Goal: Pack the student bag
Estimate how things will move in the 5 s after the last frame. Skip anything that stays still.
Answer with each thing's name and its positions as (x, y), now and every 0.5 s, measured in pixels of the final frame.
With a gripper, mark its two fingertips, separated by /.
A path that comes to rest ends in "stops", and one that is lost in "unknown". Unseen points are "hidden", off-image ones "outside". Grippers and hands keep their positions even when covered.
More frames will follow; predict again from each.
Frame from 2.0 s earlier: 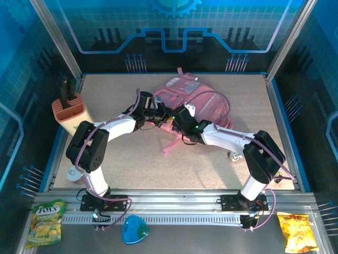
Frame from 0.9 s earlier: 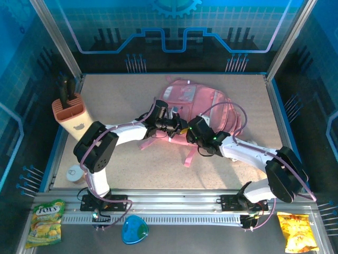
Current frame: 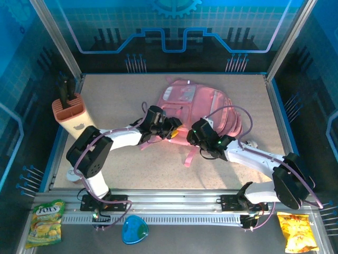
pink backpack: (198, 113) (198, 112) (198, 112) (198, 112) (197, 112) (195, 111) (194, 111) (192, 110) (187, 107) (173, 103) (170, 105)
robot's left gripper: (178, 131)/(182, 125) (181, 128)/(181, 128) (182, 126)/(182, 126) (182, 126)/(182, 126) (180, 125)/(180, 125) (176, 124)/(176, 124) (175, 123)/(175, 123) (173, 122)/(173, 122) (162, 120)/(165, 115) (152, 124)/(156, 116) (160, 124)/(162, 118)
robot's right gripper: (191, 135)/(196, 136) (190, 137)/(196, 139) (190, 134)/(194, 136) (191, 132)/(194, 133) (200, 135)/(200, 135) (209, 136)/(211, 136) (204, 138)/(209, 139) (205, 137)/(205, 137) (207, 131)/(208, 131) (176, 124)/(177, 124) (168, 127)/(169, 127)

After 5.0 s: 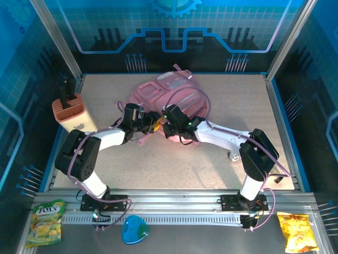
pink backpack: (170, 105) (171, 105) (172, 106) (177, 108) (182, 111) (181, 112) stops
robot's left gripper: (160, 124)/(162, 118) (162, 119)/(163, 119) (162, 121)/(162, 120) (163, 115)/(164, 114) (143, 116)/(148, 111) (155, 127)/(158, 121) (159, 125)/(159, 125) (158, 124)/(158, 124) (154, 122)/(154, 122) stops
robot's right gripper: (168, 127)/(169, 127) (173, 129)/(173, 129) (197, 122)/(198, 122) (200, 127)/(200, 127) (176, 136)/(176, 136) (167, 134)/(167, 134) (169, 135)/(169, 135) (195, 135)/(196, 135) (208, 116)/(209, 116) (204, 108)/(214, 108) (186, 114)/(199, 114)

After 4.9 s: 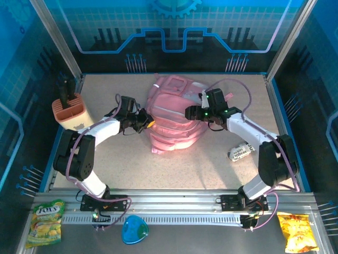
robot's left gripper: (154, 122)/(154, 122) (154, 122)/(154, 122) (154, 123)/(154, 122) (155, 121)/(155, 121) (155, 122)/(155, 122) (155, 121)/(155, 121) (157, 117)/(158, 115) (160, 128)/(167, 124) (186, 133)/(193, 133) (186, 132)/(190, 132) (188, 132)/(188, 132)
robot's right gripper: (187, 113)/(200, 114) (184, 114)/(197, 114) (187, 125)/(195, 124) (189, 129)/(199, 125) (193, 127)/(198, 125) (193, 128)/(194, 127) (186, 135)/(190, 132) (198, 126)/(208, 126) (203, 120)/(213, 124) (203, 119)/(210, 124) (198, 121)/(202, 126)

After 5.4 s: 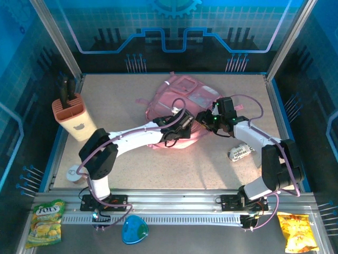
pink backpack: (182, 111) (181, 108) (177, 110) (174, 115) (173, 118) (175, 118) stops
robot's left gripper: (184, 131)/(184, 131) (166, 123)/(166, 123) (177, 130)/(177, 130) (188, 134)/(188, 134) (186, 134)/(186, 134) (163, 136)/(163, 136) (153, 127)/(153, 127) (144, 119)/(154, 120) (130, 116)/(148, 115) (133, 115)/(150, 114) (139, 116)/(155, 116)
robot's right gripper: (196, 119)/(200, 123) (197, 118)/(202, 122) (196, 114)/(200, 116) (200, 111)/(205, 115) (192, 121)/(194, 123) (198, 116)/(199, 117) (199, 115)/(200, 116) (207, 114)/(219, 119) (227, 143)/(244, 155) (231, 147)/(244, 160) (233, 150)/(241, 157)

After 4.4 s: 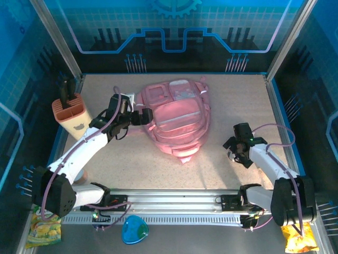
white pouch with black lettering: (242, 150) (239, 146) (236, 143) (233, 139) (228, 136) (214, 129) (200, 121) (191, 118) (191, 118) hidden hidden
robot's left gripper: (132, 115)/(150, 114) (137, 115)/(154, 114) (161, 119)/(175, 125) (173, 123)/(179, 132) (175, 122)/(178, 126) (181, 118)/(181, 118) (186, 111)/(187, 111) (187, 110)/(187, 110) stops
robot's right gripper: (230, 147)/(244, 160) (233, 150)/(242, 158) (231, 144)/(239, 151) (227, 139)/(236, 145) (225, 138)/(234, 144) (204, 132)/(213, 136) (192, 121)/(200, 125) (189, 116)/(198, 122) (191, 129)/(198, 133) (184, 123)/(187, 125) (189, 122)/(194, 125)

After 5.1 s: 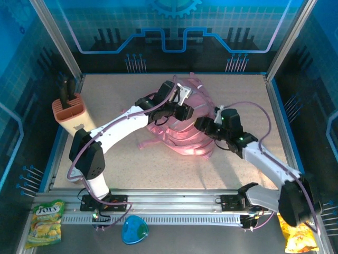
pink backpack: (183, 117) (183, 117) (183, 117) (188, 116) (190, 115) (190, 115) (190, 115) (190, 114) (189, 114) (188, 114) (182, 113)
robot's left gripper: (186, 109)/(191, 112) (158, 117)/(168, 116) (162, 122)/(168, 119) (171, 118)/(171, 118) (176, 118)/(176, 118) (177, 118)/(177, 118) (178, 117)/(178, 117) (177, 118)/(178, 118) (175, 117)/(175, 117) (174, 116)/(174, 116) (159, 115)/(164, 110)
robot's right gripper: (195, 122)/(201, 126) (203, 128)/(214, 134) (193, 129)/(205, 134) (180, 131)/(191, 134) (175, 131)/(181, 132) (176, 127)/(183, 130) (182, 127)/(185, 128) (196, 133)/(198, 133) (193, 132)/(198, 132) (200, 129)/(201, 129) (191, 126)/(191, 126)

